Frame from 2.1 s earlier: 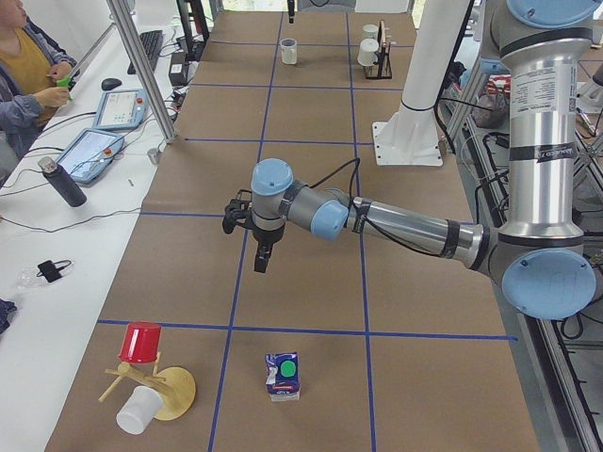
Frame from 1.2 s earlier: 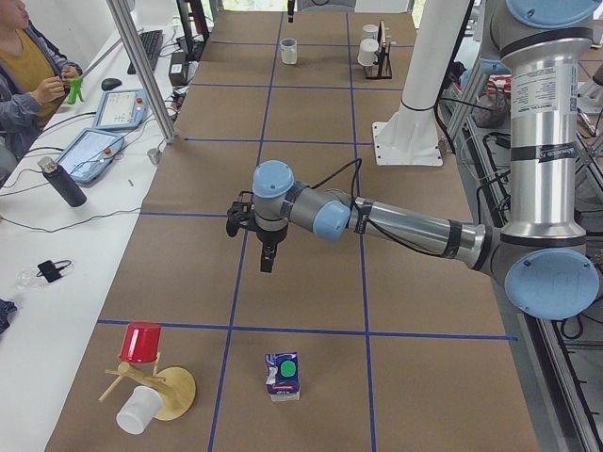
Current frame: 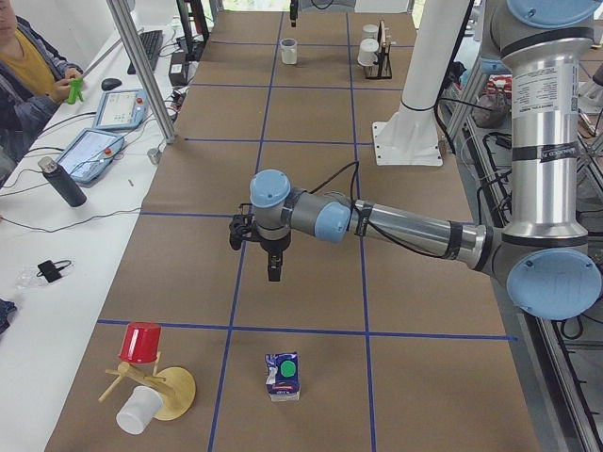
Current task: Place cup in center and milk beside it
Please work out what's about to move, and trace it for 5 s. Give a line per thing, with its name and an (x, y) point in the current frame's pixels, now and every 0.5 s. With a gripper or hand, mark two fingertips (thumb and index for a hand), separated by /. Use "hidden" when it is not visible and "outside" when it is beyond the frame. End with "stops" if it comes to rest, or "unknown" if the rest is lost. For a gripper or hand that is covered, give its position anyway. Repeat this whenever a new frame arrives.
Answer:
white mug: (288, 52) (288, 52) (288, 52) (288, 52) (288, 52) (288, 55) (280, 70) (276, 86) (275, 104) (275, 122) (274, 133)
hand on the left: (68, 80)/(73, 85) (67, 79)/(72, 84) (67, 78)/(72, 83) (66, 77)/(72, 81) (66, 75)/(73, 80) (67, 76)/(73, 81) (67, 77)/(73, 82) (65, 77)/(71, 82) (62, 75)/(67, 80) (58, 73)/(63, 78) (56, 73)/(61, 79)
hand on the right: (70, 73)/(74, 79) (70, 73)/(77, 79) (71, 72)/(80, 79) (72, 71)/(84, 79) (72, 70)/(86, 78) (72, 73)/(85, 80) (72, 73)/(84, 81) (71, 73)/(81, 81) (68, 73)/(73, 80) (66, 73)/(66, 79) (64, 73)/(61, 78)
robot's right gripper: (290, 24)/(291, 16) (286, 35)/(287, 26) (281, 39)/(282, 30) (282, 41)/(283, 33) (284, 44)/(285, 37) (284, 43)/(284, 41) (276, 48)/(276, 47) (272, 84)/(272, 83) (269, 111)/(269, 110) (271, 118)/(271, 118) (268, 120)/(268, 112)

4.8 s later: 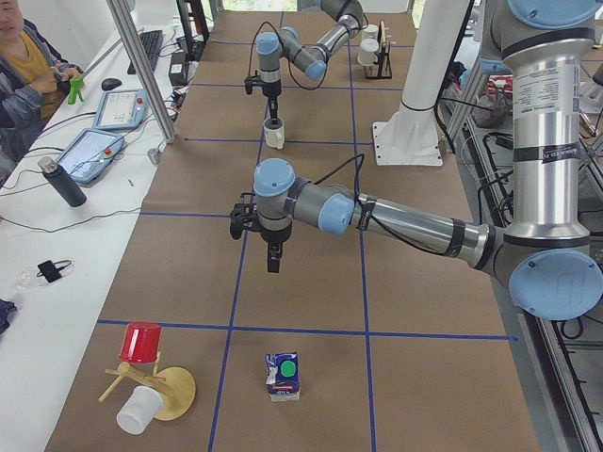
hand on the left: (56, 72)/(60, 77) (57, 74)/(62, 81) (61, 79)/(67, 82) (61, 79)/(67, 81) (60, 77)/(66, 80) (58, 77)/(64, 80) (56, 77)/(62, 81) (54, 78)/(60, 82) (52, 80)/(57, 83) (49, 82)/(55, 84) (40, 82)/(46, 86)
hand on the right: (64, 73)/(61, 78) (64, 73)/(61, 77) (63, 73)/(57, 76) (63, 73)/(59, 78) (64, 73)/(63, 79) (63, 71)/(63, 80) (61, 69)/(62, 79) (58, 69)/(59, 80) (55, 70)/(55, 80) (51, 71)/(50, 81) (40, 72)/(41, 83)
robot's left gripper: (274, 270)/(278, 241) (266, 278)/(271, 248) (265, 320)/(271, 284) (275, 355)/(278, 316) (281, 377)/(283, 338) (283, 385)/(283, 345) (280, 391)/(279, 351) (279, 397)/(276, 357) (277, 398)/(273, 358) (278, 390)/(273, 351) (279, 388)/(274, 351)
robot's right gripper: (271, 121)/(270, 117) (259, 108)/(260, 99) (258, 86)/(260, 78) (261, 82)/(263, 74) (264, 82)/(266, 74) (265, 83)/(266, 75) (265, 84)/(267, 75) (267, 85)/(268, 76) stops

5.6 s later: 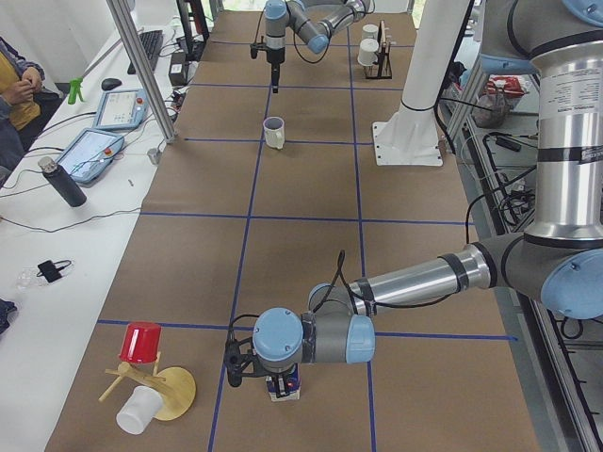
blue and white milk carton: (283, 377) (278, 364) (261, 287) (243, 203) (243, 165) (252, 145) (257, 131) (253, 133) (253, 136) hidden hidden
hand on the left: (28, 82)/(34, 89) (27, 84)/(33, 90) (40, 85)/(46, 90) (53, 85)/(60, 90) (60, 85)/(66, 89) (63, 85)/(69, 89) stops
hand on the right: (26, 73)/(30, 86) (26, 75)/(29, 87) (41, 74)/(41, 85) (57, 73)/(55, 84) (64, 73)/(63, 83) (67, 73)/(69, 82) (70, 73)/(74, 81) stops
robot's left gripper: (280, 385)/(275, 353) (274, 368)/(272, 346) (242, 289)/(242, 270) (227, 193)/(228, 178) (245, 142)/(245, 130) (253, 127)/(253, 117) (254, 122)/(254, 113) (249, 126)/(249, 116) (250, 127)/(249, 112) (243, 123)/(243, 104) (248, 171)/(253, 151)
robot's right gripper: (271, 90)/(272, 81) (272, 88)/(272, 79) (275, 77)/(276, 69) (281, 65)/(282, 57) (282, 61)/(283, 52) (282, 59)/(284, 50) (282, 58)/(284, 49) (283, 58)/(284, 49) (282, 58)/(284, 49) (281, 56)/(283, 47) (278, 45)/(280, 37)

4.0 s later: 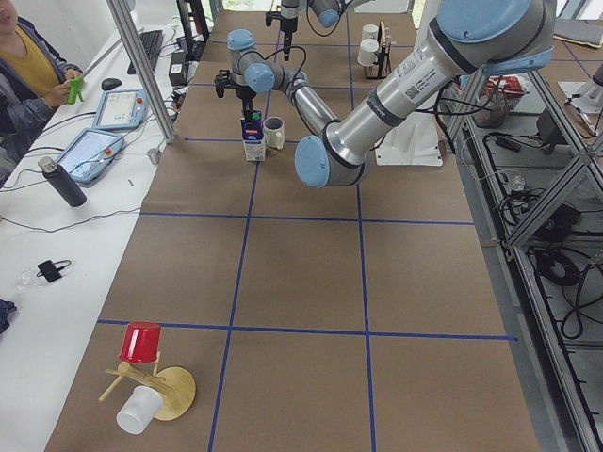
hand on the left: (66, 85)/(72, 89) (66, 84)/(72, 88) (66, 83)/(72, 87) (66, 83)/(72, 87) (66, 83)/(72, 87) (66, 83)/(72, 87) (66, 83)/(71, 87) (66, 85)/(71, 90) (66, 90)/(71, 96) (65, 95)/(71, 102) (65, 98)/(71, 105)
hand on the right: (70, 73)/(74, 81) (69, 73)/(74, 81) (69, 73)/(74, 80) (69, 73)/(74, 80) (69, 73)/(74, 80) (69, 73)/(74, 80) (69, 73)/(73, 80) (66, 73)/(70, 81) (58, 74)/(64, 83) (51, 76)/(58, 85) (46, 76)/(55, 86)
robot's left gripper: (250, 127)/(249, 113) (243, 122)/(243, 104) (248, 168)/(253, 149) (259, 245)/(272, 224) (272, 273)/(282, 248) (272, 266)/(282, 240) (271, 261)/(281, 235) (270, 260)/(280, 234) (267, 257)/(278, 232) stops
robot's right gripper: (282, 58)/(284, 49) (281, 56)/(283, 47) (279, 46)/(280, 37) (279, 32)/(281, 24) (287, 28)/(288, 20) stops

